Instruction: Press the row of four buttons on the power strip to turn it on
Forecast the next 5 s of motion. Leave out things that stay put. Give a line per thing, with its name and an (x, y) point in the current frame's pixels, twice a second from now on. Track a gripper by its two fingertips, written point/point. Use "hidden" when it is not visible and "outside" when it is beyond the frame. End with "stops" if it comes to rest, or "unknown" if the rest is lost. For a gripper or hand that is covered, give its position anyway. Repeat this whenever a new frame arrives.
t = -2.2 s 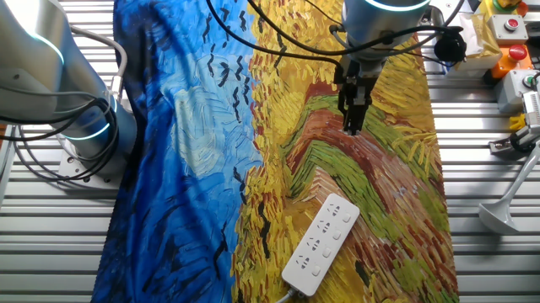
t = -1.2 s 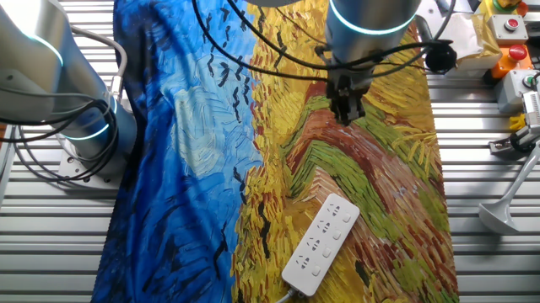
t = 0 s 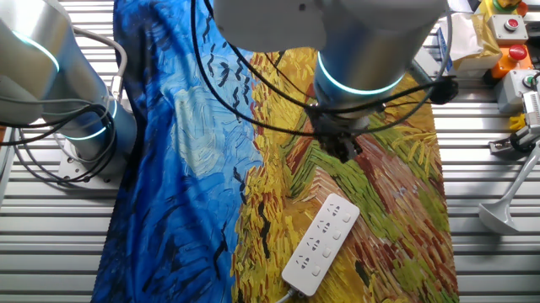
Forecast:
black robot gripper: (342, 161)/(347, 162) (343, 161)/(348, 162) (345, 158)/(350, 160) (340, 160)/(345, 162) (329, 178)/(334, 180) (332, 195)/(337, 196) (331, 201)/(336, 203) (328, 210)/(333, 212) (325, 225)/(330, 226) (321, 238)/(326, 239) (316, 246)/(321, 248)

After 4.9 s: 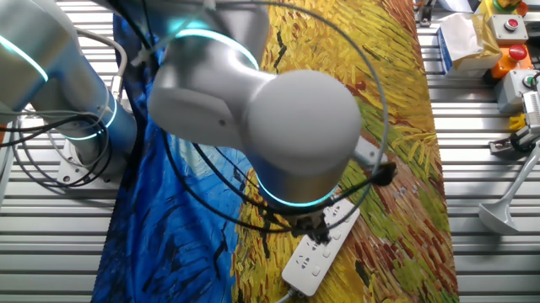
black robot gripper: (316, 242)/(321, 243) (316, 263)/(321, 266) (314, 265)/(319, 268) (311, 263)/(316, 266) (315, 271)/(320, 273) stops

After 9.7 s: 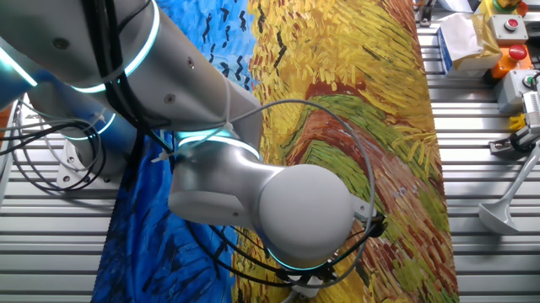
black robot gripper: (313, 273)/(318, 275) (312, 271)/(317, 274) (313, 269)/(318, 271) (313, 265)/(319, 267) (311, 262)/(316, 264) (309, 265)/(315, 267) (292, 275)/(297, 277) (293, 275)/(298, 277) (324, 258)/(329, 261) (329, 254)/(334, 256) (329, 252)/(334, 255)

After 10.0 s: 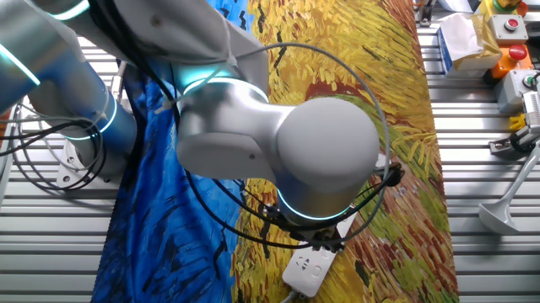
black robot gripper: (325, 248)/(330, 251) (328, 247)/(333, 250) (336, 238)/(341, 241) (341, 231)/(346, 234) (339, 234)/(344, 236) stops

